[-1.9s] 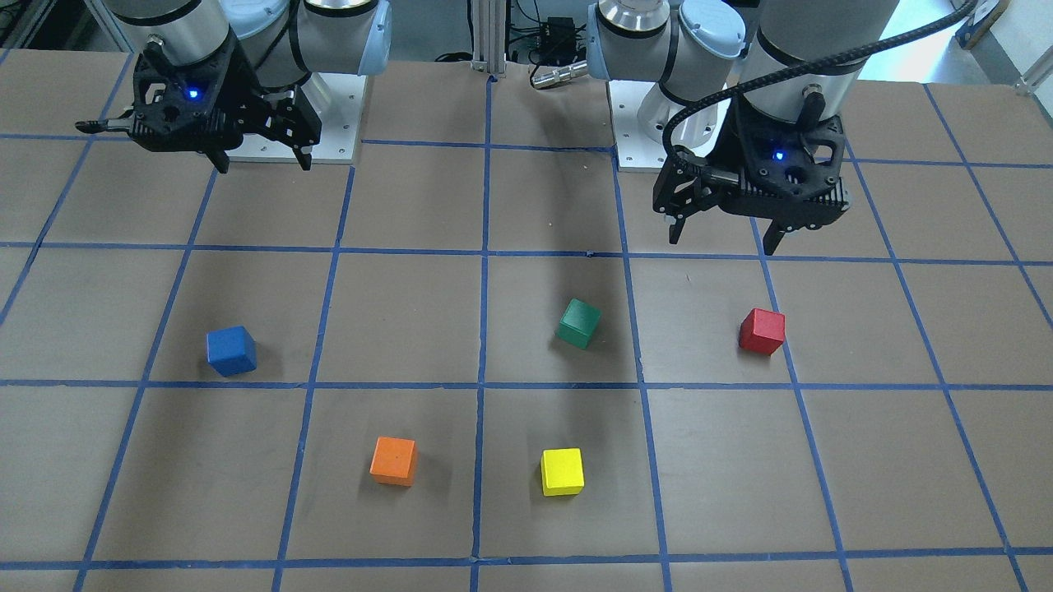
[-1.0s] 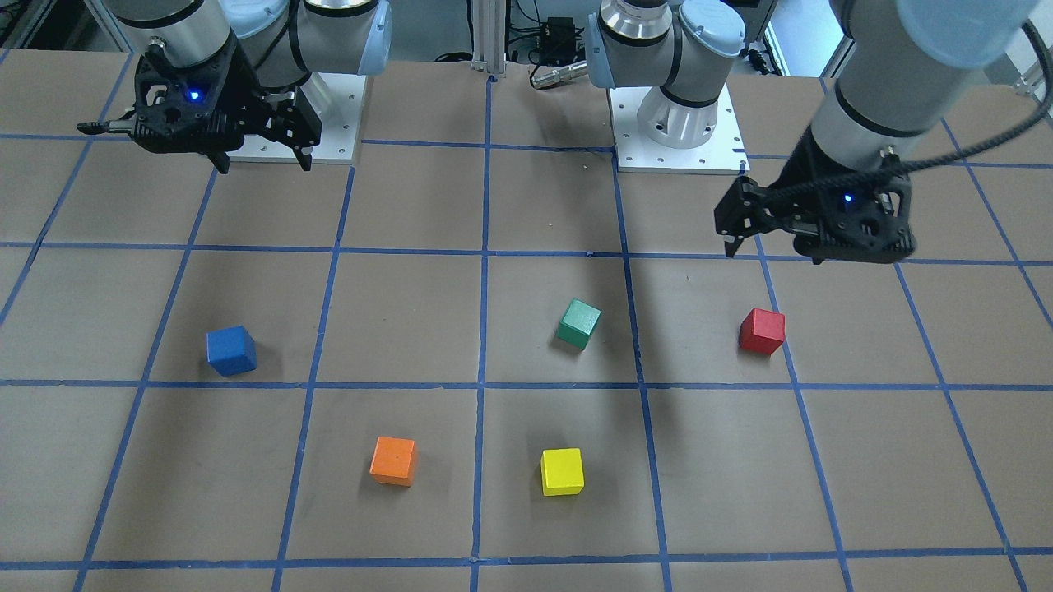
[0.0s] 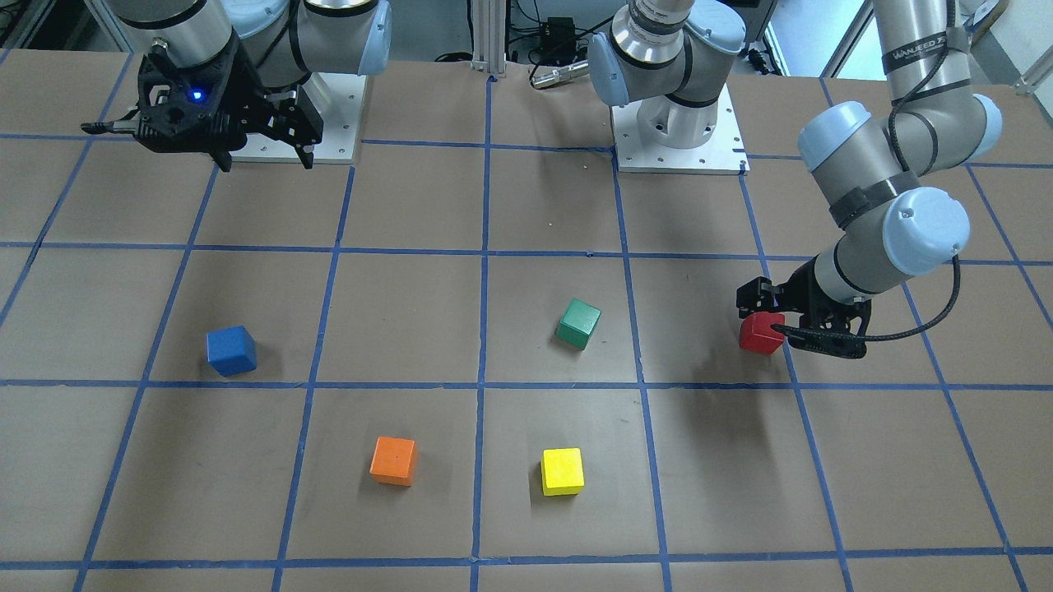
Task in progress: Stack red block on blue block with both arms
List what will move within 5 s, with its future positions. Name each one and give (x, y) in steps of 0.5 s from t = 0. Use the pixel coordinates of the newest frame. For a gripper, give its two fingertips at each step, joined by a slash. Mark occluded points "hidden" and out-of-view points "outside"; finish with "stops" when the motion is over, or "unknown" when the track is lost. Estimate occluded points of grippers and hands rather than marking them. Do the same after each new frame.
red block: (762, 331) (763, 334) (756, 339) (674, 355) (554, 349) (501, 358) (490, 375) stops
robot's left gripper: (800, 323)/(745, 312) (792, 336)/(752, 328) (783, 342)/(751, 336) (697, 354)/(661, 349) (552, 340)/(517, 335) (513, 366)/(479, 362) (537, 374)/(473, 367) (649, 331)/(579, 318) (735, 249)/(658, 231) (747, 243)/(666, 226) (741, 242)/(660, 225)
robot's right gripper: (307, 168)/(233, 171) (308, 168)/(233, 171) (308, 168)/(233, 171) (307, 168)/(233, 171) (307, 169)/(232, 172) (307, 169)/(232, 172) (307, 172)/(232, 175) (316, 191)/(243, 194) (337, 268)/(265, 270) (424, 356)/(355, 355) (491, 374)/(425, 377)

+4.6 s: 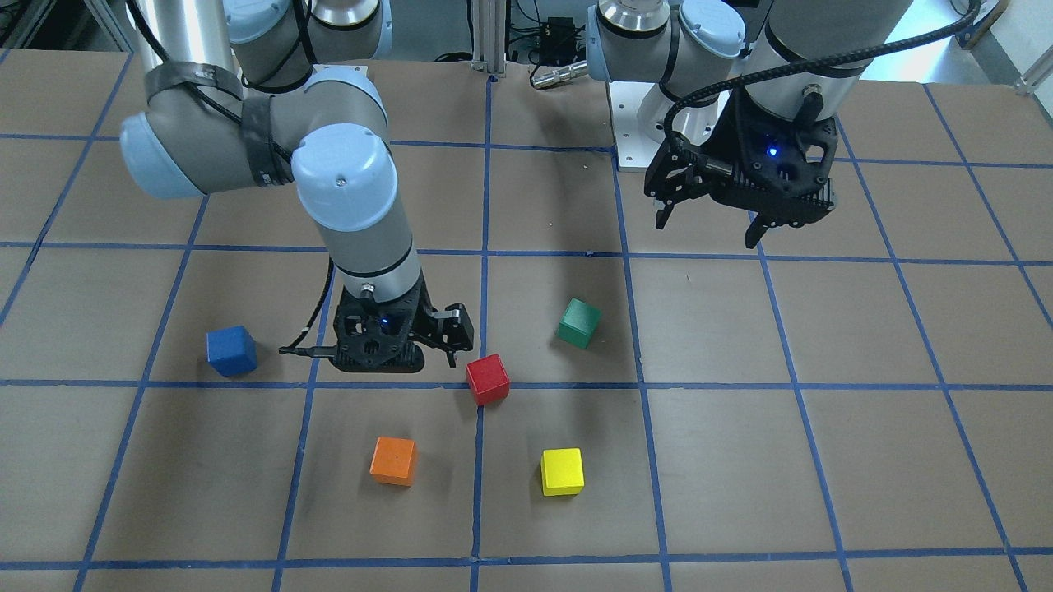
red block: (487, 380) (487, 380) (487, 380) (487, 380) (485, 382) (445, 374) (383, 358) (322, 343) (260, 333) (199, 327) (202, 336)
robot's right gripper: (447, 362)/(379, 362) (503, 376)/(438, 381) (520, 371)/(459, 378) (521, 369)/(461, 375) (516, 371)/(460, 376) (496, 380)/(461, 382) (477, 380)/(440, 381) (362, 352)/(320, 348) (271, 314)/(230, 316) (220, 321)/(179, 328) (222, 330)/(182, 337)

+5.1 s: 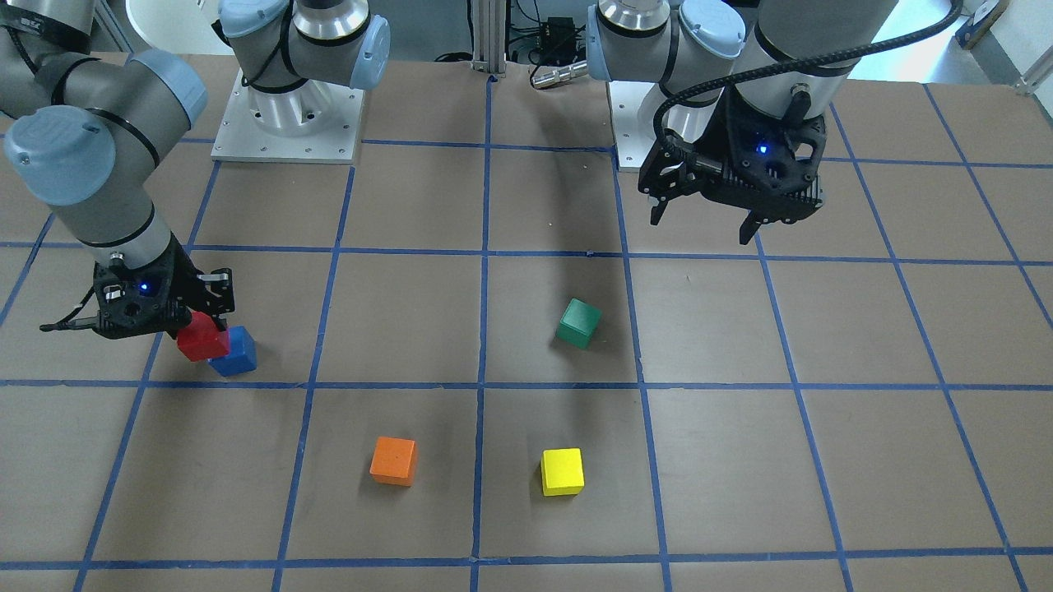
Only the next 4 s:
robot's right gripper: (223, 330)/(183, 337) (229, 328)/(190, 336) (230, 329)/(191, 337) (231, 331)/(192, 338) (231, 331)/(192, 339) (236, 329)/(185, 339) (232, 323)/(162, 335) (210, 265)/(132, 272) (274, 223)/(192, 230)

